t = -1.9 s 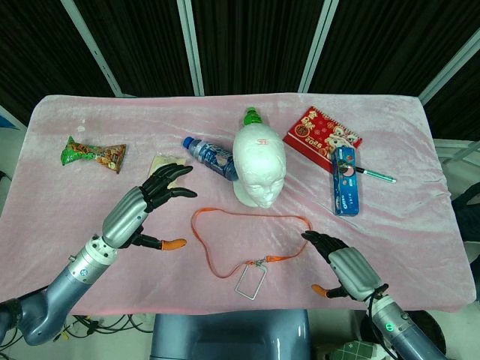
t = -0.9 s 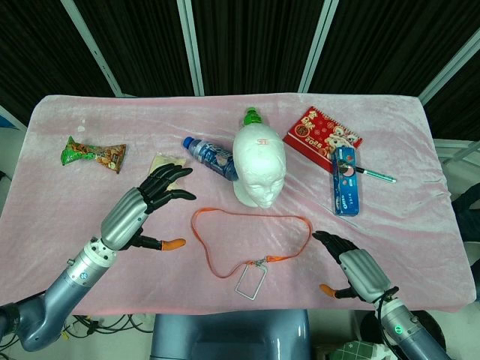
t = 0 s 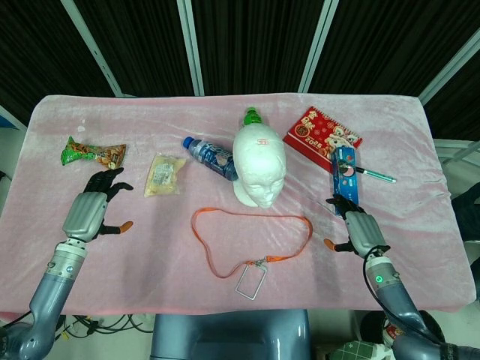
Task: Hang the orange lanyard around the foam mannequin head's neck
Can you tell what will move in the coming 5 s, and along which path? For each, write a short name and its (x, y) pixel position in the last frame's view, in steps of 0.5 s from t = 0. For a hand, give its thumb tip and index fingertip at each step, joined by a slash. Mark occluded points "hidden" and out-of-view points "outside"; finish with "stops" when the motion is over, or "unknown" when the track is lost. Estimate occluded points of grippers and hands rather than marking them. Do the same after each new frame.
left robot hand: (132, 223)/(133, 188) (149, 220)/(149, 194) (158, 218)/(158, 193) (161, 220)/(162, 196) (159, 220)/(160, 196) (158, 220)/(158, 197) (183, 215)/(184, 201) (195, 210)/(196, 198) (200, 212)/(201, 203) (206, 211)/(207, 202) (214, 214)/(213, 202)
right robot hand: (325, 240)/(326, 200) (301, 226)/(305, 202) (299, 220)/(302, 208) (296, 219)/(299, 210) (295, 217)/(297, 213) (294, 217)/(297, 215) (293, 217)/(296, 215) (294, 218)/(296, 216) (295, 218)/(297, 217) (297, 218)/(299, 217) (299, 218)/(301, 216)

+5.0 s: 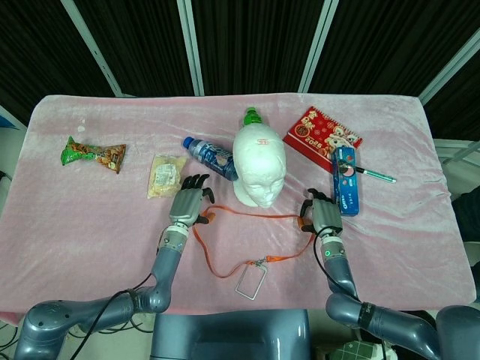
orange lanyard with badge holder: (251, 250) (251, 250) (251, 250) (251, 250) (251, 250) (251, 250) (251, 253) (261, 235) (260, 212) (257, 199) (256, 182)
left robot hand: (214, 214)/(213, 202) (210, 213)/(209, 202) (211, 213)/(210, 205) (209, 212)/(209, 207) (208, 211)/(208, 209) (215, 214)/(215, 212) (208, 220)/(209, 218) (198, 203)/(199, 201) (200, 177)/(200, 175) (205, 161)/(206, 158) (208, 144)/(209, 141)
right robot hand: (299, 218)/(301, 216) (299, 218)/(302, 216) (298, 218)/(300, 217) (298, 218)/(301, 217) (299, 219)/(301, 217) (292, 220)/(294, 219) (302, 223)/(304, 221) (315, 209)/(318, 207) (309, 188)/(312, 185) (299, 167)/(301, 164) (298, 144)/(301, 142)

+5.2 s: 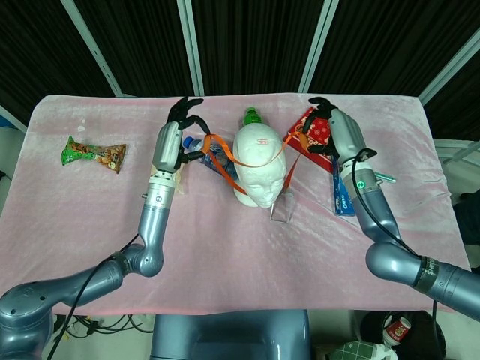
orange lanyard with badge holder: (256, 174) (255, 169) (252, 158) (250, 164) (250, 169) stops
left robot hand: (209, 136)/(209, 133) (203, 133)/(203, 130) (191, 130)/(191, 128) (192, 144)/(188, 135) (198, 154)/(189, 121) (181, 160)/(172, 126) (134, 192)/(125, 156) (62, 241)/(48, 205) (48, 256)/(32, 221) stops
right robot hand: (301, 134)/(303, 133) (304, 124)/(307, 122) (303, 114)/(305, 112) (297, 124)/(300, 122) (291, 141)/(297, 104) (329, 152)/(335, 116) (396, 181)/(396, 153) (389, 216)/(387, 190) (337, 231)/(331, 205) (298, 229)/(290, 204) (288, 225)/(282, 204)

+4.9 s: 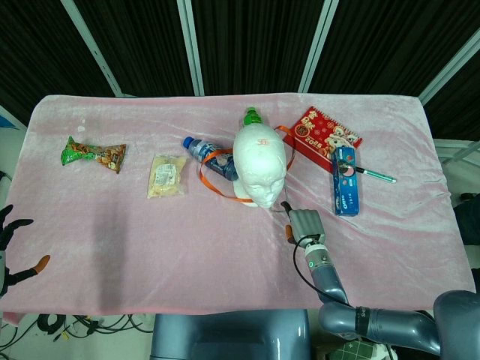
orange lanyard with badge holder: (250, 170) (250, 170) (250, 171) (250, 176) (250, 181) (250, 188) (250, 198) (250, 207) (250, 213) stops
left robot hand: (49, 256)/(33, 220) (49, 255)/(34, 220) (47, 254)/(30, 220) (46, 254)/(29, 219) (46, 253)/(28, 219) (45, 253)/(27, 219) (43, 253)/(25, 218) stops
right robot hand: (288, 225)/(282, 203) (287, 227)/(281, 207) (288, 230)/(281, 211) (285, 236)/(277, 218) (283, 243)/(275, 227) (282, 252)/(273, 236) (279, 265)/(268, 249) (279, 280)/(268, 264) (282, 290)/(270, 271) (294, 281)/(284, 250) (342, 255)/(342, 214)

